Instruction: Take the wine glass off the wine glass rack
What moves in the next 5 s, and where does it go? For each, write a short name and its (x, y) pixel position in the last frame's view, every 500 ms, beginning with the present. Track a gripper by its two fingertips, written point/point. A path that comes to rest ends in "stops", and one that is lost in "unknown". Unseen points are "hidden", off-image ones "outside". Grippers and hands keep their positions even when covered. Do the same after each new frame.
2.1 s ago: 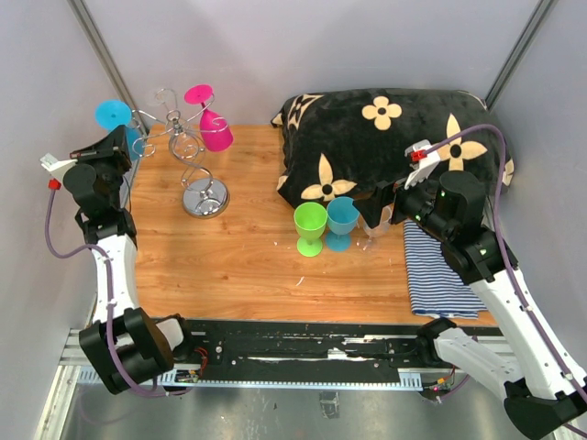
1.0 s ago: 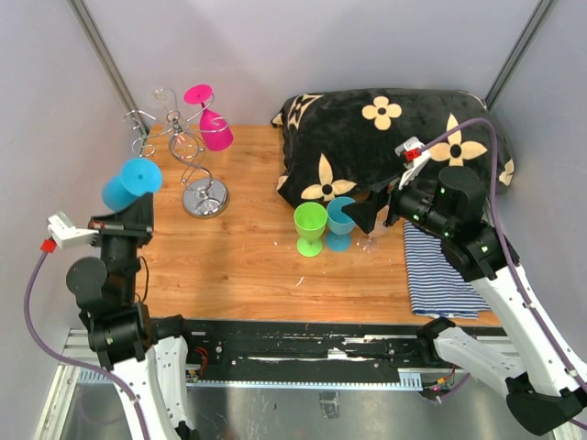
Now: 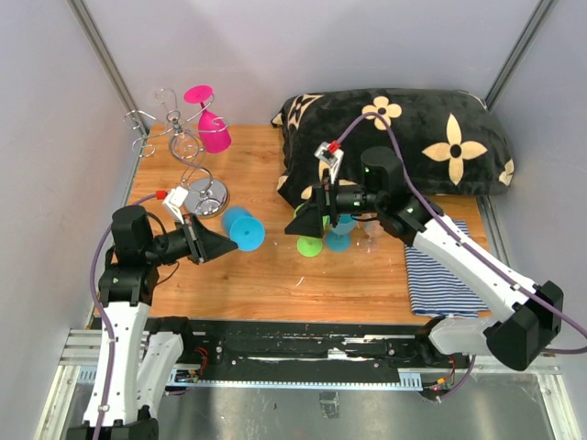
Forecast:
blue plastic wine glass: (243, 228) (251, 228) (258, 232) (255, 228) (264, 234) (274, 239) (281, 242) (289, 243) (301, 242) (357, 255) (382, 255)
robot's left gripper: (237, 244)/(237, 244) (243, 247)/(243, 247) (243, 246)/(247, 250) (257, 244)/(258, 244) (253, 260)/(253, 260) (271, 289)/(271, 289) (274, 286)/(274, 286) (275, 292)/(275, 292) (268, 265)/(272, 298) (241, 243)/(257, 257) (229, 241)/(247, 245)
robot's right gripper: (285, 230)/(295, 214) (264, 246)/(272, 233) (262, 239)/(262, 238) (260, 235)/(261, 235) (289, 206)/(302, 192) (290, 208)/(303, 203) (291, 215)/(301, 212) (288, 221)/(289, 221) (304, 228)/(304, 228) (352, 258)/(352, 257) (365, 250)/(366, 250)

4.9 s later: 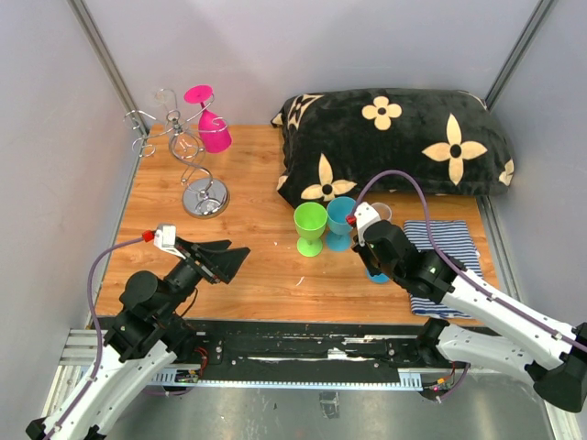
pink plastic wine glass: (211, 121) (211, 121) (211, 121) (211, 121) (211, 121) (211, 121) (211, 121) (212, 124) (218, 134) stops
clear wine glass: (176, 126) (176, 126) (176, 126) (176, 126) (176, 126) (176, 126) (176, 126) (177, 125) (188, 124) stops
robot's left gripper: (230, 241)/(247, 246) (227, 241)/(245, 244) (227, 241)/(244, 243) (223, 241)/(242, 238) (208, 240)/(228, 227) (210, 244)/(229, 231) (214, 247)/(233, 235) (214, 249)/(233, 236) stops
robot's right gripper: (365, 251)/(366, 251) (363, 246)/(364, 245) (358, 249)/(369, 246) (343, 217)/(368, 207) (274, 174)/(295, 158) (230, 135)/(249, 115) (205, 131)/(223, 114) (203, 142)/(218, 127) (190, 169)/(203, 149) (189, 178)/(208, 151) (195, 151)/(218, 123)

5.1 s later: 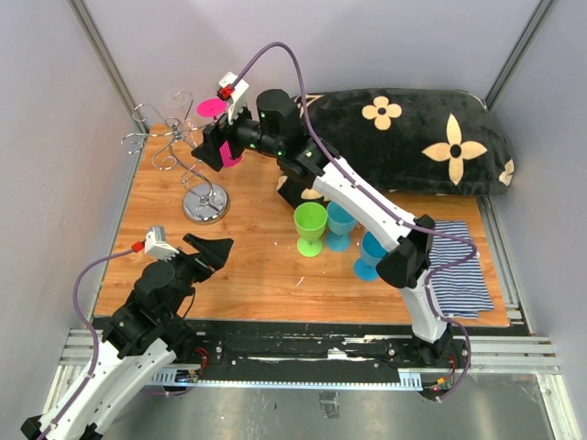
pink plastic wine glass: (220, 136) (220, 136) (222, 150) (225, 152) (221, 156) (221, 156) (222, 156) (222, 156) (222, 141) stops
clear wine glass: (189, 124) (189, 124) (200, 127) stops
robot's right gripper: (194, 151)/(216, 126) (198, 163)/(215, 145) (188, 180)/(204, 162) (176, 204)/(190, 180) (200, 155)/(225, 127) (222, 124)/(244, 121) (218, 124)/(232, 127) (221, 126)/(227, 127) (223, 119)/(223, 119) (229, 115)/(229, 115) (229, 118)/(229, 119)

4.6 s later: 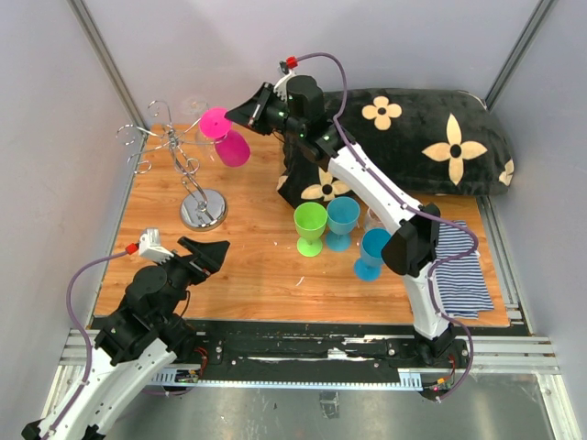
pink plastic wine glass: (226, 138) (226, 142) (226, 148) (221, 151) (219, 140) (229, 133) (246, 145) (264, 156) (266, 180) (259, 214) (255, 220)
robot's left gripper: (207, 252)/(226, 240) (206, 252)/(225, 240) (205, 252)/(224, 240) (206, 252)/(224, 240) (205, 252)/(224, 240) (205, 252)/(224, 240) (206, 251)/(225, 240) (219, 242)/(233, 237) (244, 234)/(249, 235) (254, 235)/(255, 236) (255, 235)/(255, 235)
robot's right gripper: (229, 114)/(229, 115) (227, 117)/(228, 117) (223, 124)/(224, 125) (222, 129)/(222, 129) (219, 121)/(219, 122) (225, 109)/(226, 109) (245, 101)/(245, 101) (266, 132)/(267, 132) (271, 180)/(271, 179) (262, 201)/(262, 201) (257, 214)/(257, 214)

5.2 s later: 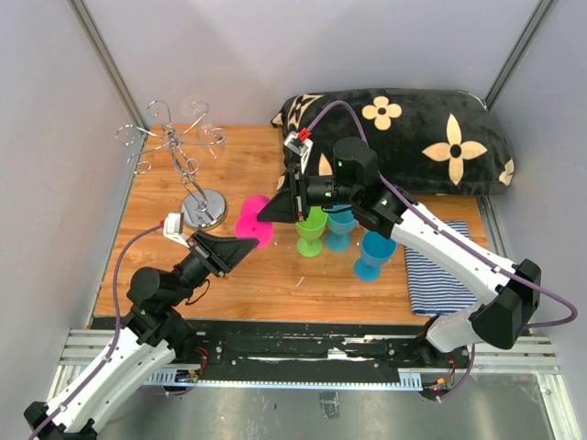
pink plastic wine glass: (255, 222) (259, 233) (282, 252) (288, 260) (287, 262) (288, 263) (291, 258) (297, 257) (339, 263) (344, 256) (344, 255)
robot's left gripper: (257, 238)/(257, 238) (264, 262)/(264, 262) (273, 299)/(273, 299) (268, 306)/(268, 306) (268, 306)/(268, 306) (269, 305)/(269, 305) (270, 292)/(268, 310) (253, 261)/(261, 299) (236, 245)/(250, 258) (220, 240)/(237, 245) (218, 242)/(236, 245)
robot's right gripper: (257, 217)/(258, 215) (282, 209)/(297, 191) (300, 204)/(314, 191) (289, 231)/(294, 225) (300, 210)/(314, 203) (289, 232)/(294, 228) (290, 243)/(290, 243) (293, 258)/(293, 257) (330, 264)/(331, 263) (330, 255)/(331, 255) (330, 255)/(334, 251)

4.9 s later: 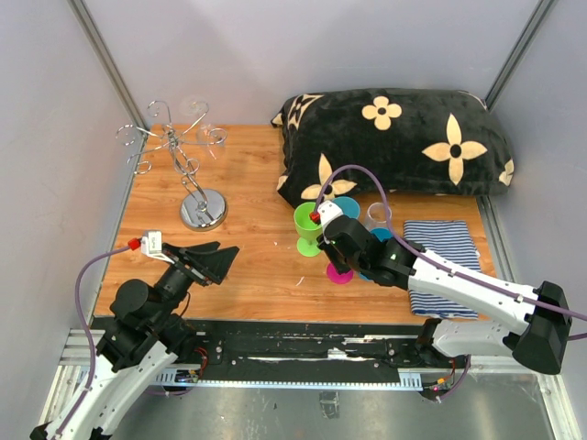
clear wine glass: (204, 129) (204, 129) (204, 129) (204, 129) (204, 129) (202, 132) (209, 136) (214, 140) stops
robot's left gripper: (218, 242)/(236, 245) (218, 244)/(237, 245) (214, 247)/(232, 242) (213, 250)/(231, 243) stops
robot's right gripper: (330, 255)/(334, 252) (324, 238)/(334, 231) (305, 206)/(334, 189) (247, 164)/(276, 146) (202, 136)/(227, 118) (195, 144)/(214, 130) (197, 148)/(213, 136) (191, 164)/(205, 151) (194, 157)/(215, 141) (203, 116)/(226, 109) (207, 115)/(224, 115)

